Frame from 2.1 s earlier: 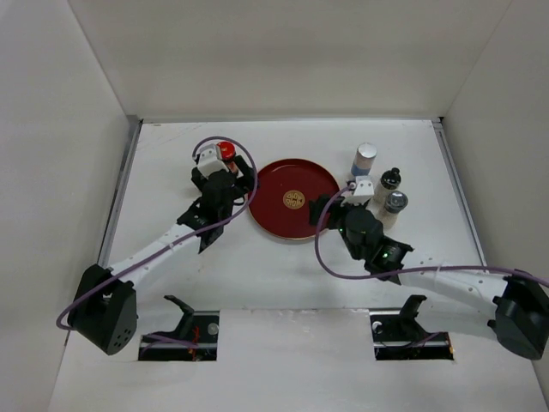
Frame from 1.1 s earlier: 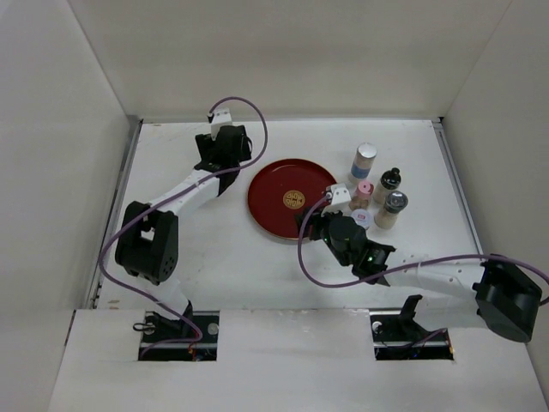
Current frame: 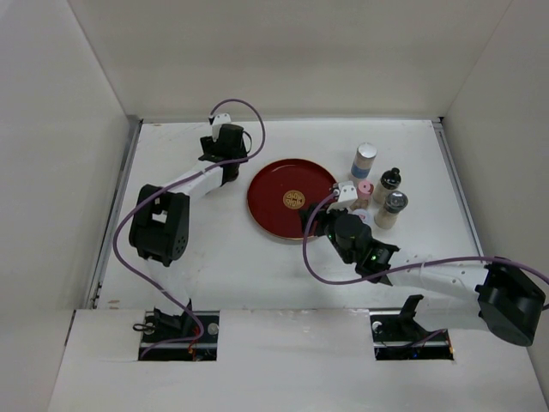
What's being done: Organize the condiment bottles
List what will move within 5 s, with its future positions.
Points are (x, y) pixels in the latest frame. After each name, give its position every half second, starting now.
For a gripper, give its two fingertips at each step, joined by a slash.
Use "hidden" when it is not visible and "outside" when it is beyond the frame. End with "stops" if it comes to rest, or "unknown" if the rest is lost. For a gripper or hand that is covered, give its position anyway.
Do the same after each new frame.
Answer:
red-lidded sauce jar: hidden (255, 154) (278, 171) (281, 169) stops
robot's left gripper: (216, 158)/(236, 154) (247, 145)/(269, 143) (269, 166)/(290, 167) (270, 161)/(291, 162) (252, 139)/(281, 137) (187, 171)/(207, 160) (187, 182)/(203, 173) (193, 175)/(204, 170) (249, 176)/(261, 174) (258, 189)/(270, 189) (250, 186)/(276, 186)
robot's right gripper: (299, 209)/(319, 205) (312, 202)/(335, 200) (322, 198)/(346, 199) (321, 197)/(344, 198) (320, 198)/(344, 199) (315, 202)/(340, 202) (310, 205)/(335, 204) (310, 205)/(335, 204) (310, 205)/(335, 204) (313, 202)/(338, 201) (315, 200)/(339, 200)

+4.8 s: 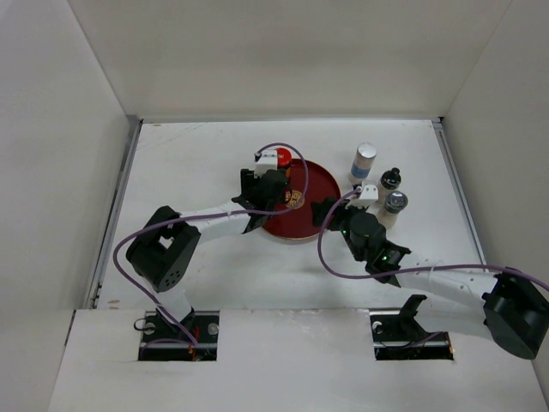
white-lidded jar: hidden hidden (359, 226) (359, 226) hidden (287, 212) hidden (269, 215) stops
robot's left gripper: (252, 186)/(274, 187) (247, 171)/(277, 170) (222, 191)/(250, 185) (219, 198)/(244, 189) (217, 198)/(241, 188) (212, 201)/(236, 190) stops
robot's right gripper: (313, 201)/(339, 201) (331, 198)/(337, 199) (351, 209)/(380, 216) (350, 215)/(376, 222) (348, 211)/(370, 213) (279, 201)/(300, 197) (258, 212)/(279, 206) (291, 180)/(316, 178) (363, 139)/(389, 145) (354, 148)/(381, 152) (351, 147)/(371, 149)

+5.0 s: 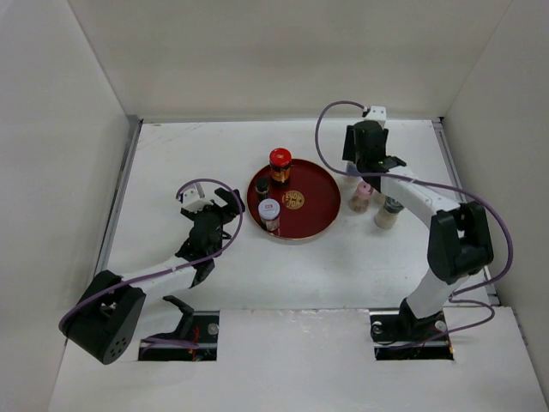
silver-capped bottle with blue label: (357, 161) (314, 166) (310, 166) stops
grey-topped grinder jar: (390, 210) (390, 210) (390, 210) (390, 210) (390, 210) (390, 210) (390, 208) (345, 193) (299, 193) (290, 194) (290, 194)
robot's right gripper: (351, 147)/(371, 149) (308, 153)/(328, 151) (303, 155)/(322, 153) (305, 155)/(332, 153) (382, 179)/(411, 191) (384, 192)/(411, 204) (391, 195)/(411, 205) (348, 167)/(372, 172) (283, 177)/(303, 175) (274, 180)/(301, 177) (343, 160)/(371, 168)

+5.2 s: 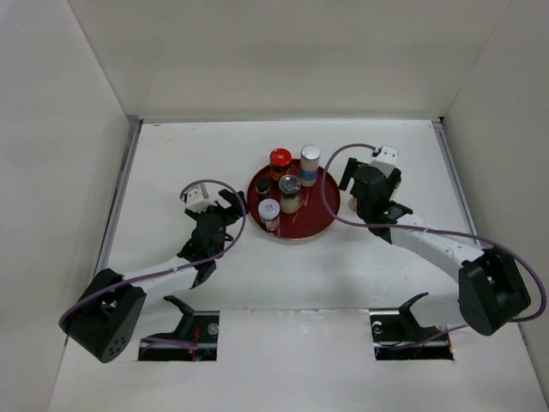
pink-capped shaker: (361, 197) (361, 197) hidden (302, 214) stops
white bottle with black knob cap: (387, 186) (387, 186) (387, 186) (387, 186) (387, 186) hidden hidden (384, 179) (338, 186) (324, 190) (324, 190)
robot's left gripper: (217, 201)/(241, 191) (213, 202)/(237, 191) (212, 201)/(236, 190) (213, 201)/(236, 190) (213, 201)/(236, 190) (212, 201)/(236, 190) (212, 201)/(236, 190) (212, 201)/(236, 190) (200, 205)/(225, 190) (199, 206)/(223, 190) (204, 205)/(229, 189)
robot's right gripper: (349, 174)/(377, 181) (356, 185)/(372, 189) (309, 195)/(326, 194) (293, 209)/(308, 206) (295, 202)/(322, 200) (369, 166)/(397, 178) (382, 175)/(407, 186) (383, 169)/(401, 177) (330, 174)/(349, 176) (313, 177)/(338, 178) (346, 157)/(375, 166)

